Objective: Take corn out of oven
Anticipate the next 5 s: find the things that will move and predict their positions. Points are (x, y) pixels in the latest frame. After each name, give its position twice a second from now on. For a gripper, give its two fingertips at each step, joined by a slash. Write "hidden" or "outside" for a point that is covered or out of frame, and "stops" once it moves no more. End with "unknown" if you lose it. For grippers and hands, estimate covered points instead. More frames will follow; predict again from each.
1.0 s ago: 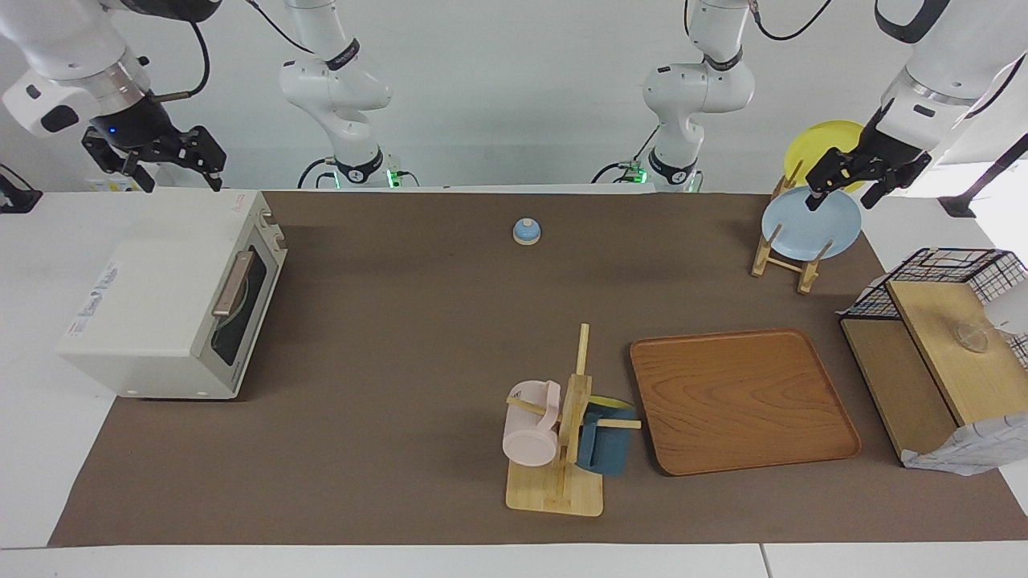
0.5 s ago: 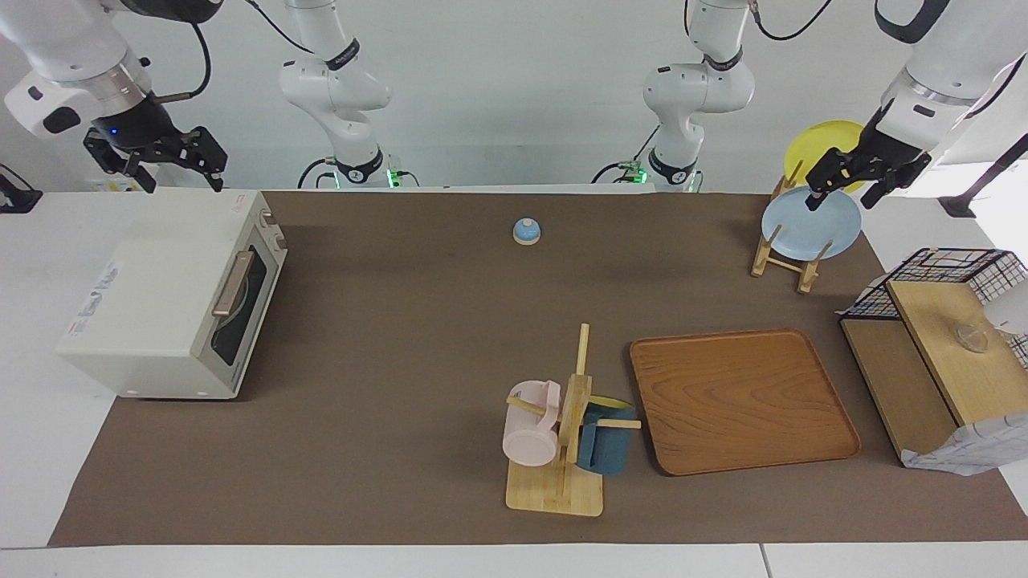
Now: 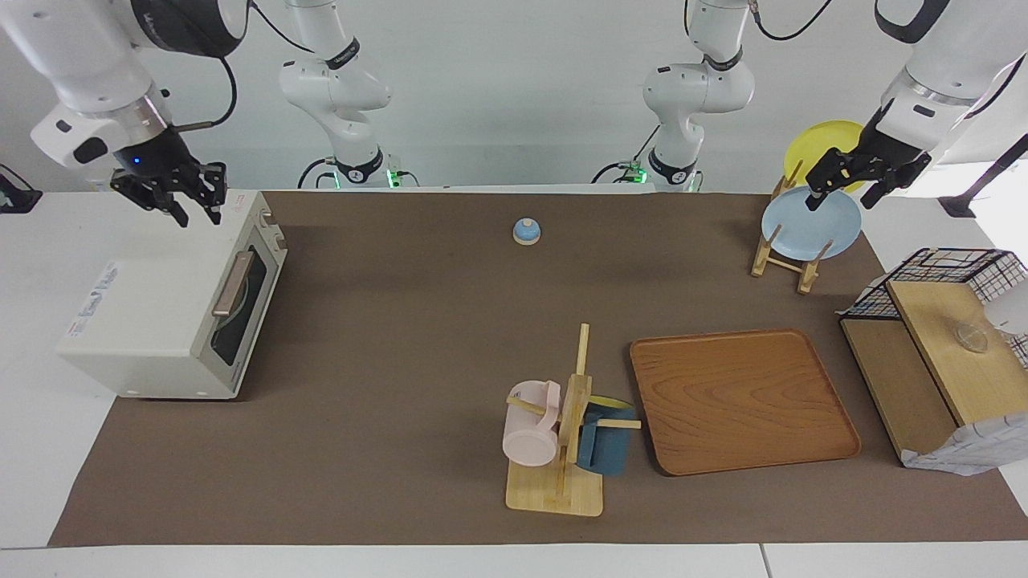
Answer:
toaster oven door: (244, 308) (244, 308) (247, 308) (265, 313) (291, 324) stops
pale green plate: hidden hidden hidden hidden (230, 305) (236, 307) (243, 308) (242, 309) (259, 311) (369, 291) (508, 290)
yellow corn cob: hidden hidden hidden hidden (237, 294) (240, 298) (241, 302) (241, 303) (260, 303) (366, 287) (505, 287)
robot's right gripper: (183, 220)/(216, 218) (226, 276)/(227, 276) (231, 286)/(232, 286) (278, 307)/(279, 307) (333, 354)/(333, 354) (331, 360)/(358, 356) (276, 313)/(311, 311) (271, 311)/(298, 310) (289, 310)/(292, 309) (416, 284)/(417, 284) (573, 289)/(574, 289)

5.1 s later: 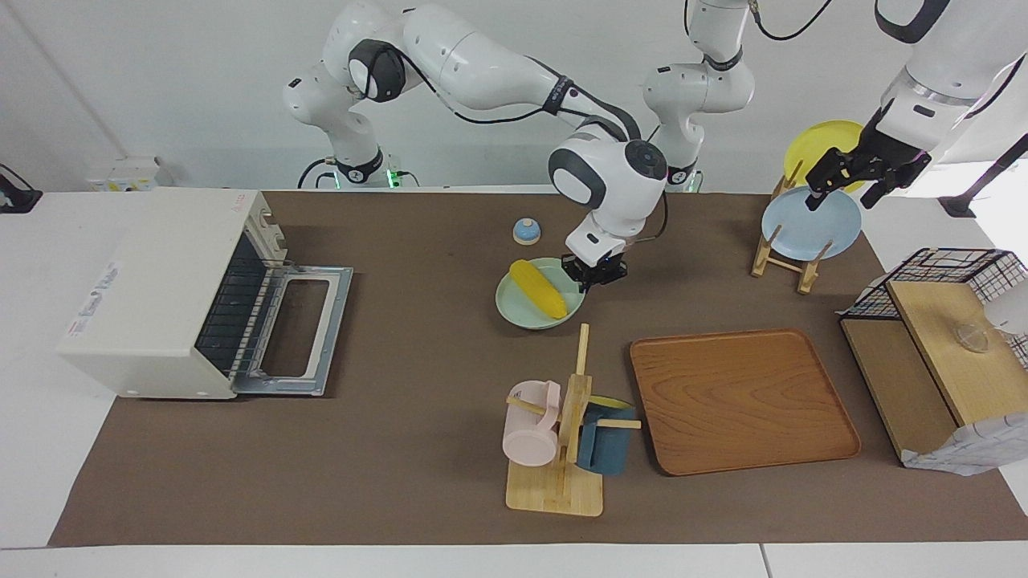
toaster oven door: (294, 329) (294, 329) (294, 329) (294, 329) (294, 329) (285, 324) (259, 312) (244, 308) stops
yellow corn cob: (538, 289) (545, 298) (549, 303) (549, 303) (549, 305) (576, 319) (671, 362) (742, 413) (732, 413) stops
robot's left gripper: (815, 206)/(866, 203) (809, 204)/(857, 200) (734, 243)/(779, 237) (605, 284)/(644, 272) (537, 311)/(571, 296) (542, 318)/(563, 308) (670, 356)/(695, 349) (726, 417)/(759, 413) (767, 361)/(817, 353) (829, 238)/(882, 233) (814, 206)/(869, 204)
robot's right gripper: (583, 291)/(584, 292) (583, 304)/(606, 306) (481, 309)/(509, 312) (372, 332)/(374, 332) (344, 341)/(345, 341) (335, 333)/(335, 333) (262, 292)/(264, 292) (240, 269)/(256, 268) (161, 173)/(226, 172) stops

